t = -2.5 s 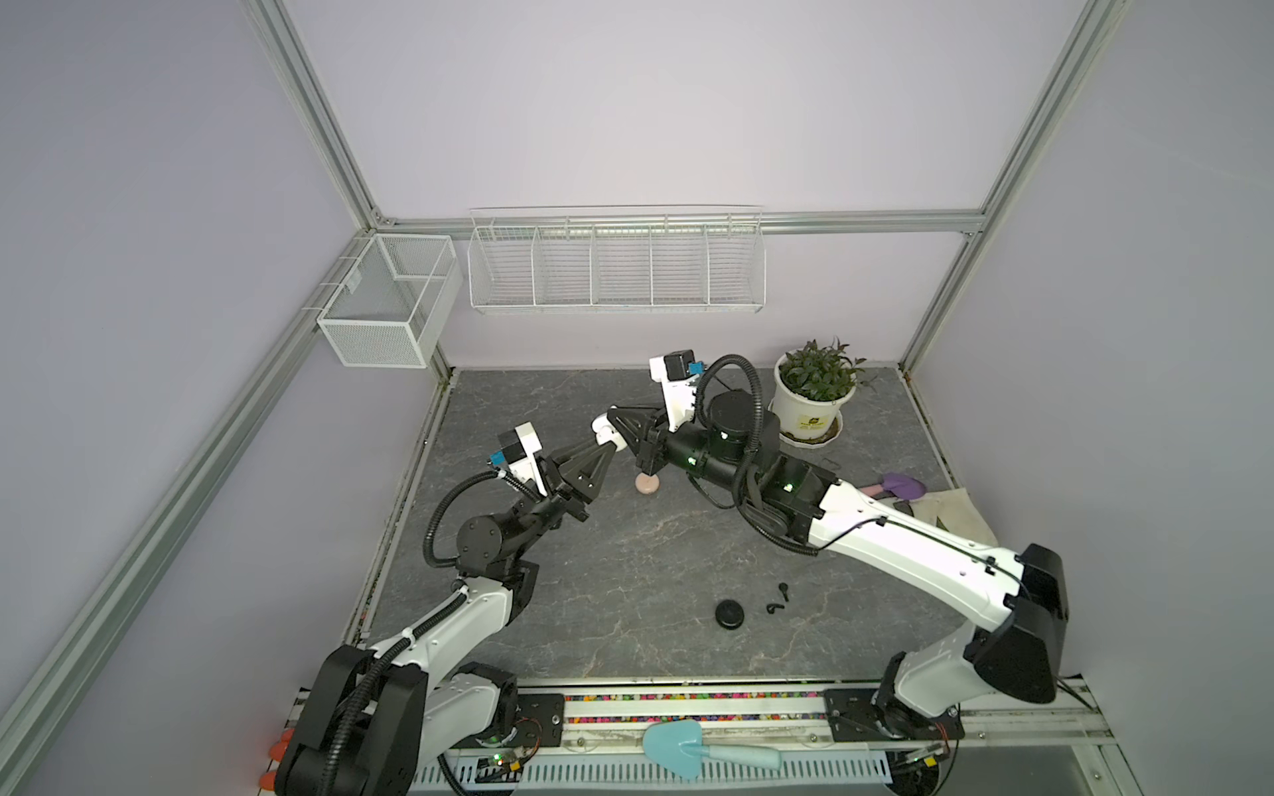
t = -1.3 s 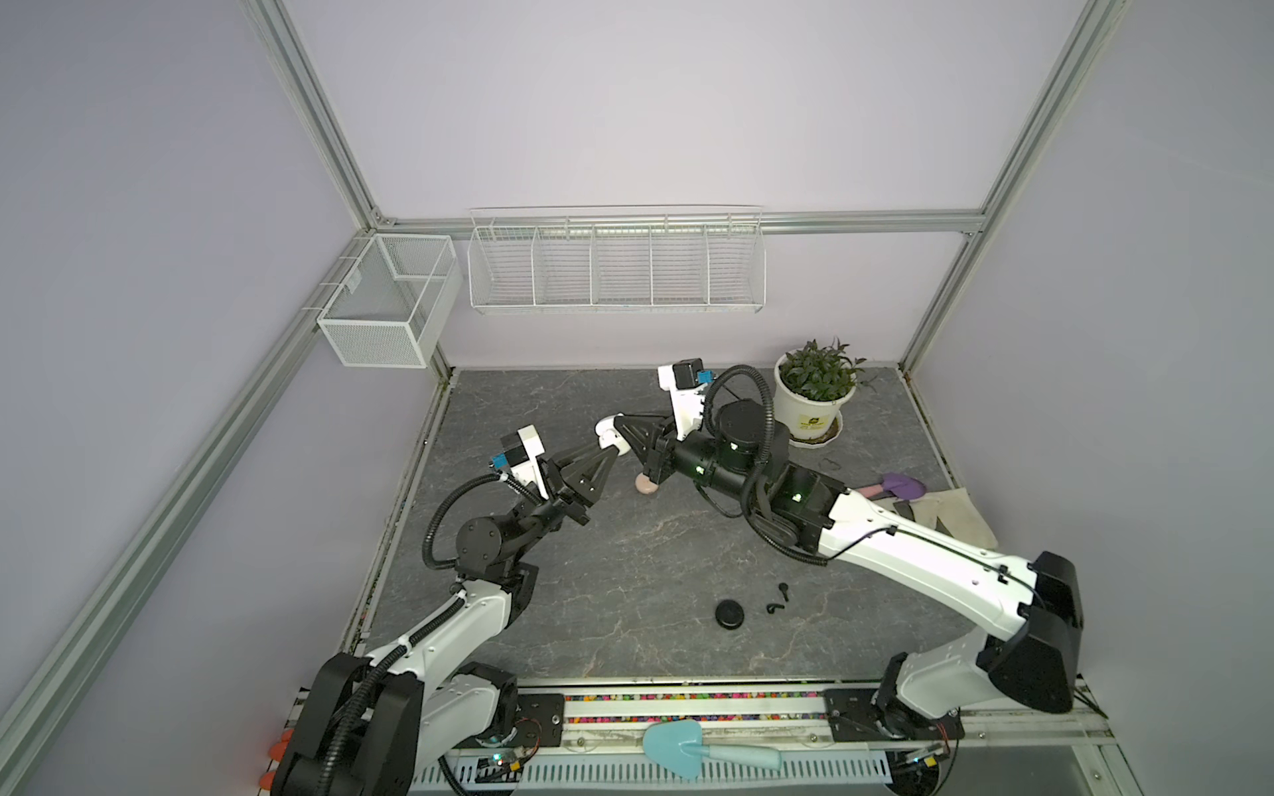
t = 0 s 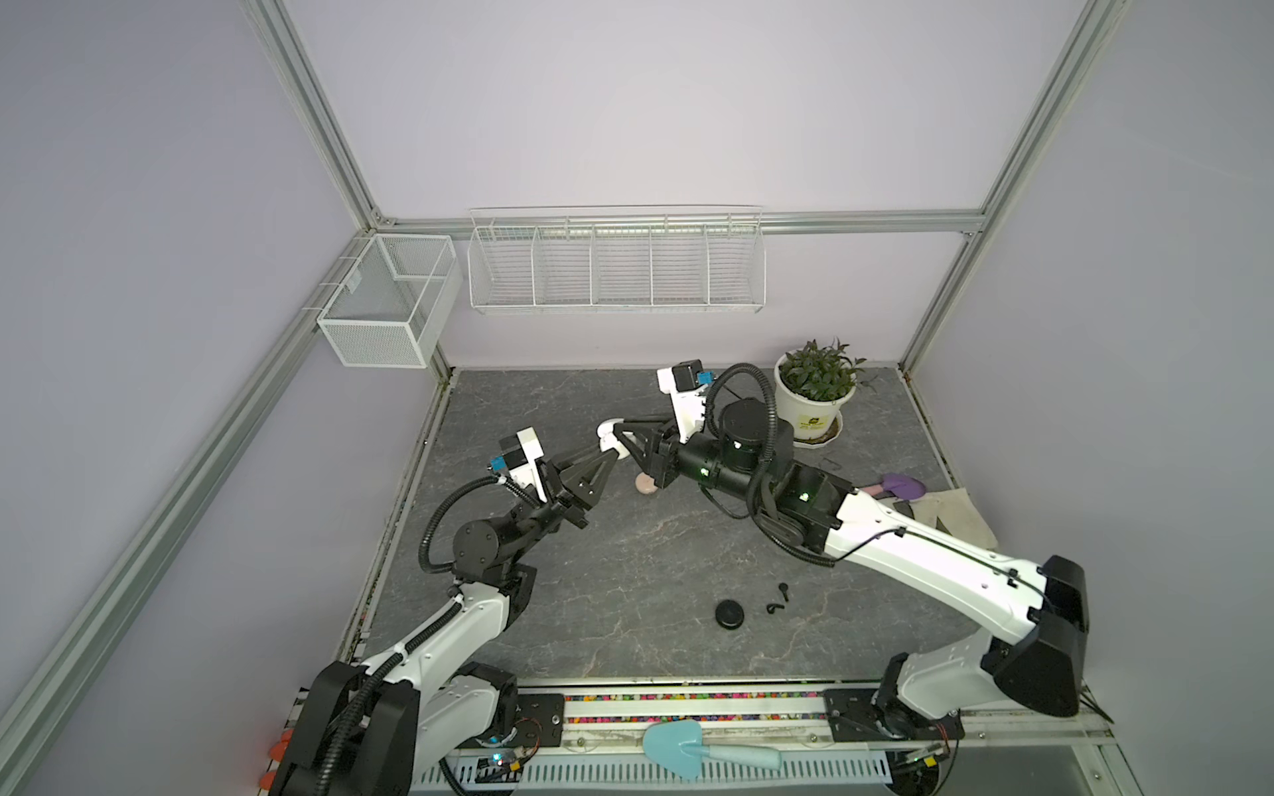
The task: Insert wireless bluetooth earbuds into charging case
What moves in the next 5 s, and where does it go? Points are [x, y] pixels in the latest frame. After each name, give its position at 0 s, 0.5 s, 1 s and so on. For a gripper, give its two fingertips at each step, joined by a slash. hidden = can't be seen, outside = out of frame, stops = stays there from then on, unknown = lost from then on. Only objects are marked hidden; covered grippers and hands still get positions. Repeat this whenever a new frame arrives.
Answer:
white charging case: [615, 436] [617, 439] [632, 454] [641, 461] [643, 458] [645, 461] [647, 464] [649, 464] [646, 460] stops
white earbud: [615, 434] [618, 438] [634, 454] [643, 462] hidden hidden hidden hidden hidden hidden hidden
robot's left gripper: [609, 443]/[614, 451] [607, 443]/[612, 451] [627, 460]/[631, 470] [633, 466]/[636, 475] [636, 462]/[639, 471] [637, 462]/[640, 472] [639, 464]/[642, 474] [641, 463]/[642, 472] [638, 460]/[639, 468] [637, 458]/[638, 464] [628, 436]/[629, 440]
robot's right gripper: [619, 427]/[630, 421] [617, 430]/[637, 414] [650, 451]/[659, 432] [654, 451]/[664, 437] [635, 467]/[642, 459] [644, 455]/[648, 446] [648, 458]/[652, 450] [648, 458]/[652, 451] [646, 457]/[649, 451] [644, 456]/[647, 448] [641, 483]/[651, 460]

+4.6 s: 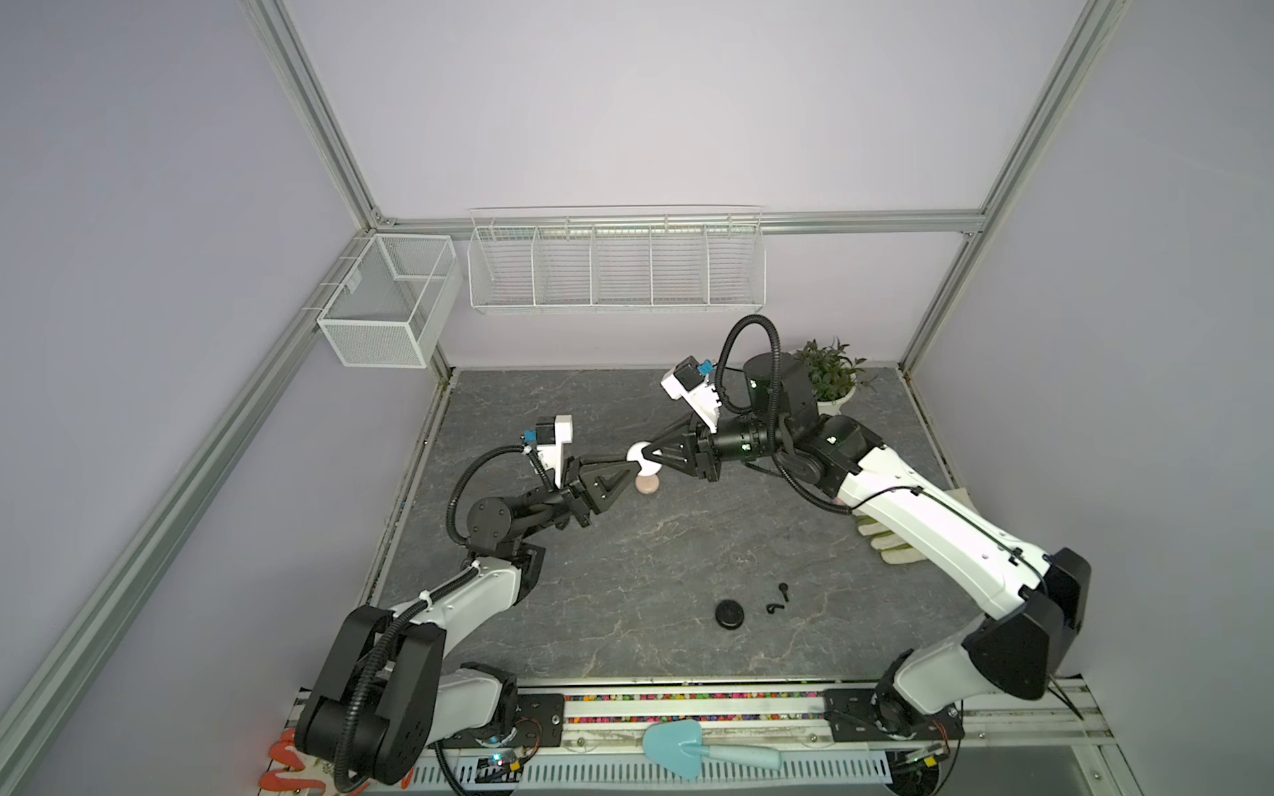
white charging case: [643, 458] [635, 465] [626, 473] [622, 480] stops
robot's left gripper: [636, 458]/[637, 464] [624, 433]/[625, 436] [617, 450]/[623, 447] [615, 484]/[622, 481] [618, 489]/[624, 485] [612, 488]/[623, 480] [604, 490]/[618, 482] [610, 488]/[622, 480] [603, 501]/[626, 492] [601, 514]/[631, 503] [604, 516]/[633, 505]
robot's right gripper: [643, 457]/[646, 449] [646, 478]/[659, 453] [669, 494]/[689, 475] [672, 494]/[694, 480] [670, 495]/[692, 483] [670, 495]/[691, 483] [671, 495]/[692, 483] [673, 502]/[697, 490] [730, 584]/[765, 570] [713, 619]/[750, 603] [718, 623]/[747, 609]

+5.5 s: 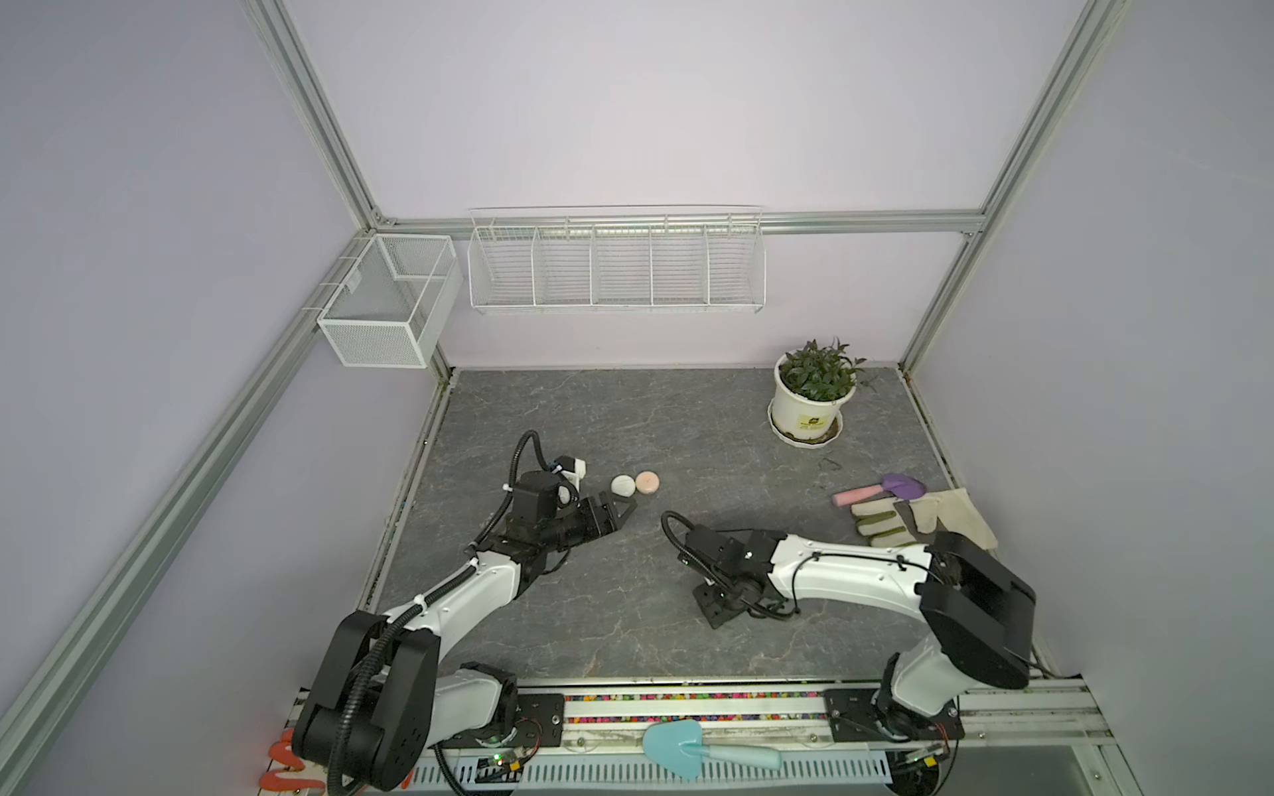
black charging case: hidden hidden hidden hidden [663, 537] [661, 533] [667, 521] [659, 509] [672, 504] stops
robot's left gripper: [606, 515]/[634, 504] [603, 529]/[623, 515] [622, 529]/[637, 520] [646, 525]/[661, 521] [655, 536]/[669, 535] [660, 532]/[666, 532] [661, 523]/[666, 523] [650, 509]/[655, 514] [668, 503]/[672, 511] stops
robot's right gripper: [705, 608]/[726, 595] [680, 581]/[698, 565] [668, 547]/[684, 529] [663, 546]/[677, 524] [660, 544]/[673, 522] [659, 542]/[672, 519] [665, 538]/[685, 503] [705, 542]/[720, 502] [701, 521]/[712, 483] [690, 503]/[699, 468] [682, 500]/[691, 465]

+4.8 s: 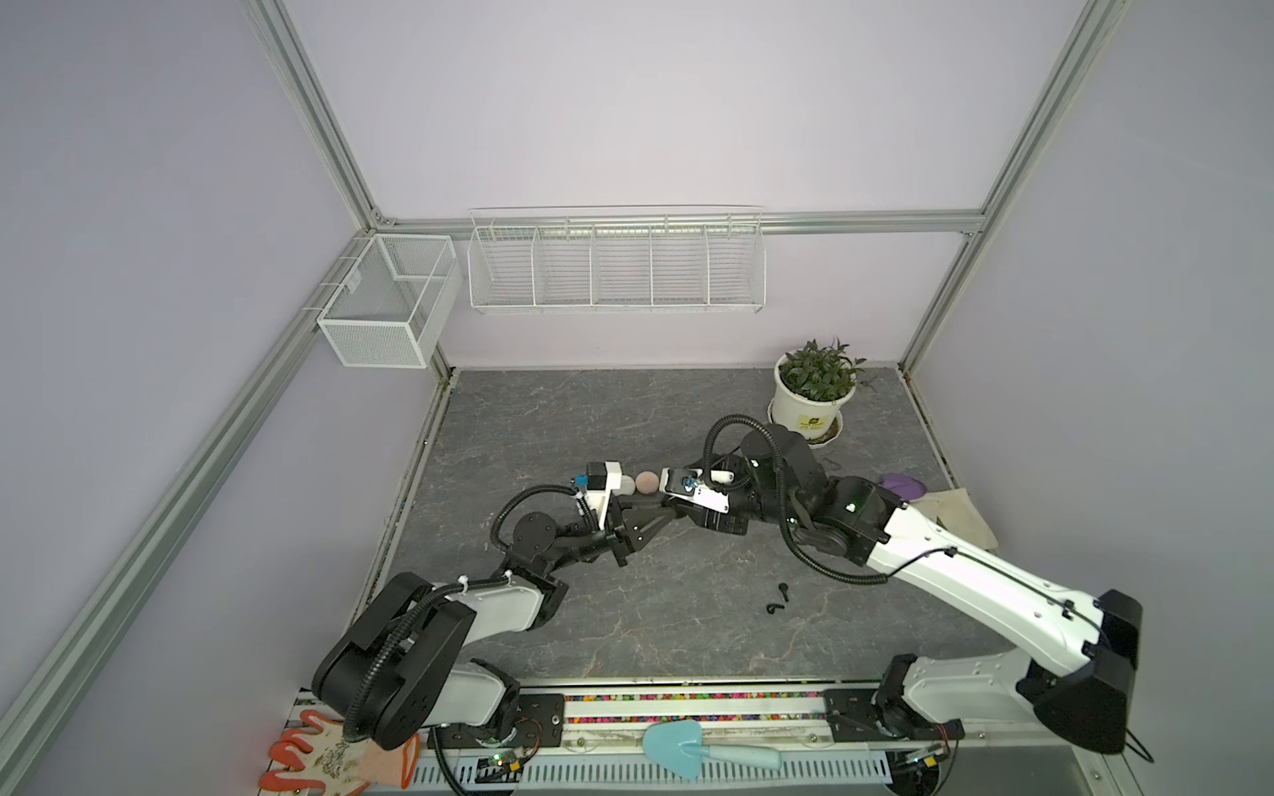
robot's right gripper: [683, 501]/[691, 466] [683, 493]/[693, 459] [681, 482]/[693, 447] [742, 519]/[770, 498] [751, 608]/[779, 599] [749, 607]/[779, 599] [746, 610]/[774, 605] [752, 621]/[782, 615] [759, 614]/[781, 611] stops

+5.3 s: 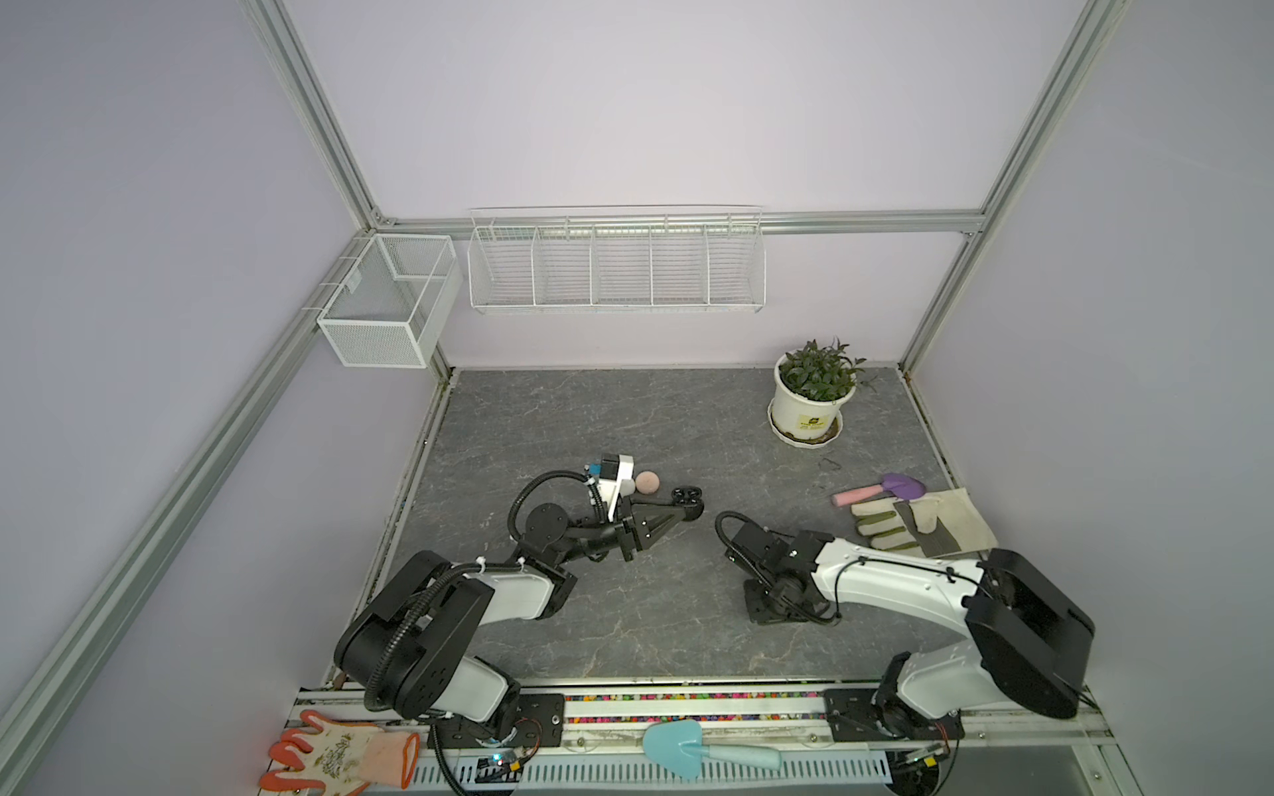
robot's right gripper: [762, 609]/[773, 608] [762, 608]/[773, 607] [763, 605]/[770, 604] [752, 587]/[758, 586] [747, 560]/[752, 558] [753, 509]/[759, 506] [724, 480]/[729, 475] [700, 480]/[704, 474] [692, 484]/[696, 478] stops

